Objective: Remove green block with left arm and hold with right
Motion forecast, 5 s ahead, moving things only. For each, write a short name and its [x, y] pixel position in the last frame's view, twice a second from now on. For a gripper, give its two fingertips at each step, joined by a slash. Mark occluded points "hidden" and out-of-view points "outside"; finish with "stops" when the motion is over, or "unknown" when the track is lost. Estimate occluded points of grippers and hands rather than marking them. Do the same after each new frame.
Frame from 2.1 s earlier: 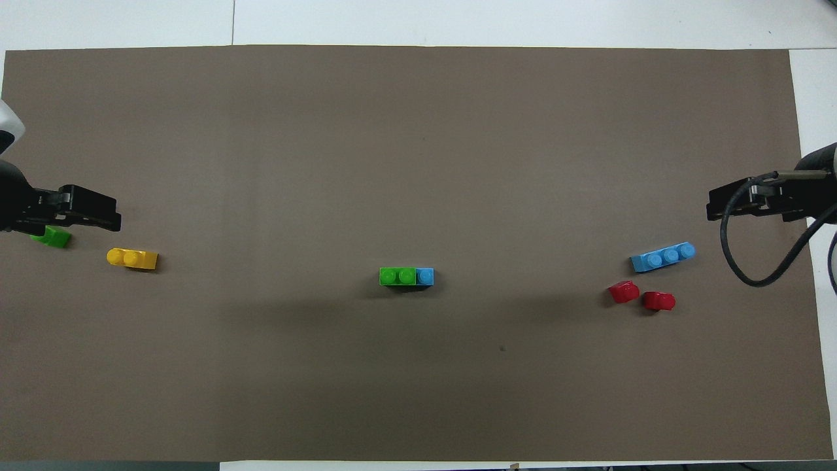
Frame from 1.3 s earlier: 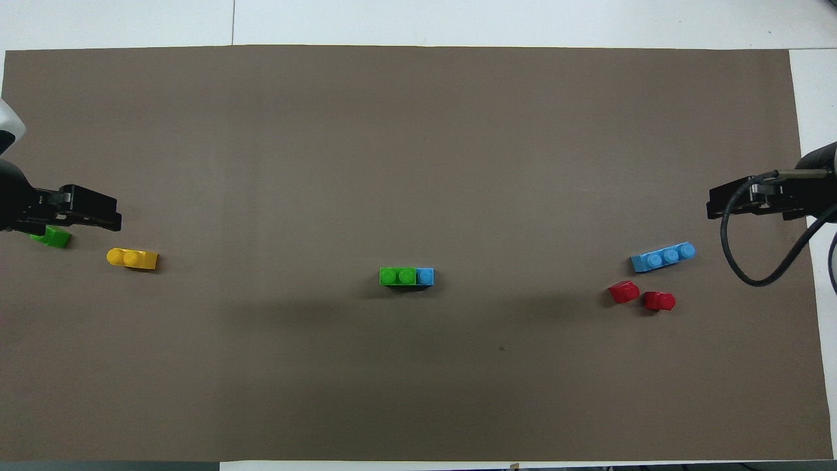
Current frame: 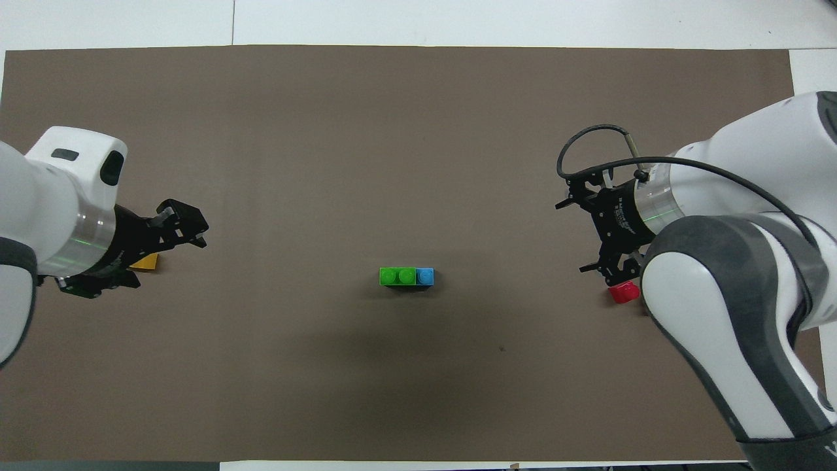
robot's left gripper: [191, 238]/[129, 276] [248, 233]/[223, 294] [307, 247]/[303, 306] [352, 246]/[358, 300] [371, 251]/[381, 302] [377, 251]/[388, 300] [383, 257]/[393, 304] stops
robot's right gripper: [584, 265]/[561, 208] [541, 267]/[532, 211] [498, 280]/[494, 227] [470, 297]/[467, 245] [447, 299]/[448, 248] [440, 301]/[441, 252] [435, 304]/[435, 257] [434, 304]/[431, 258] [428, 305]/[425, 260] [425, 296]/[423, 269] [424, 290]/[422, 274]

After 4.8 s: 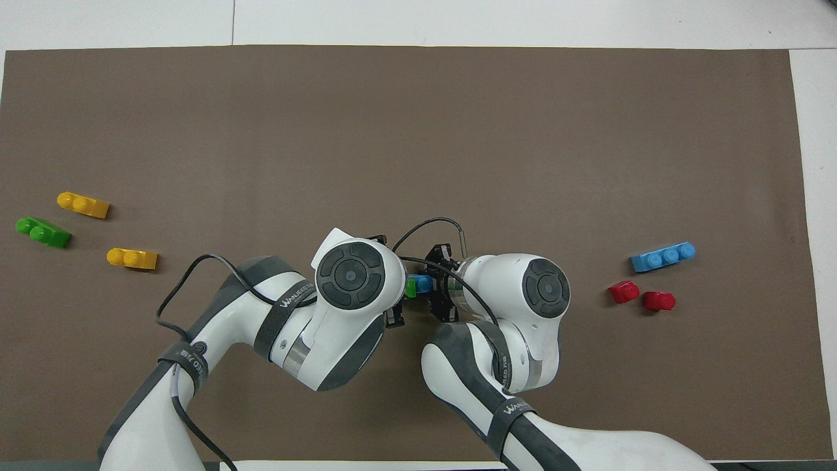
green block: [399, 288] [399, 288] [399, 284] [373, 271] [301, 244] [218, 229] [187, 224] [157, 220] stops
long blue block: [407, 287] [407, 287] [407, 284] [409, 282] [465, 246] [571, 213] [589, 219] [607, 225] [611, 226] [608, 224] [604, 222]
robot's left gripper: [382, 256]/[393, 304] [385, 267]/[391, 299] [388, 275]/[391, 293] [364, 264]/[367, 283] [295, 235]/[294, 254] [209, 216]/[203, 234] [140, 213]/[132, 230] [143, 205]/[133, 220] [151, 204]/[141, 218] [161, 204]/[152, 217] [161, 196]/[141, 220]
robot's right gripper: [424, 290]/[422, 274] [424, 290]/[422, 274] [424, 289]/[422, 273] [425, 289]/[423, 272] [474, 255]/[471, 238] [585, 220]/[580, 202] [610, 228]/[604, 212] [621, 232]/[616, 216] [620, 231]/[616, 215] stops

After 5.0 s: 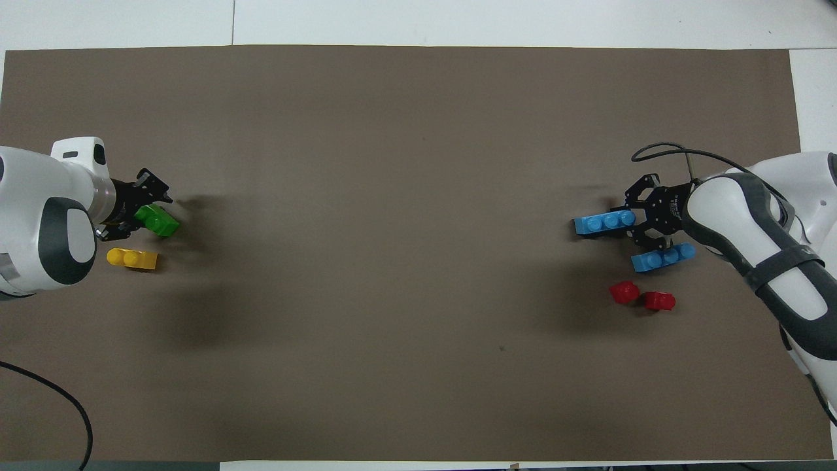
robot's left gripper: [161, 198]/[143, 220] [145, 175]/[109, 210] [126, 187]/[72, 211] [93, 201]/[27, 214] [84, 228]/[13, 234] stops
robot's right gripper: [614, 228]/[611, 212] [612, 236]/[605, 205] [618, 239]/[608, 200] [633, 239]/[620, 194] [674, 243]/[654, 195] [735, 224]/[693, 184] [752, 223]/[706, 185] [758, 222]/[710, 186] [795, 221]/[734, 199] outside/[770, 217] [828, 213]/[754, 220]

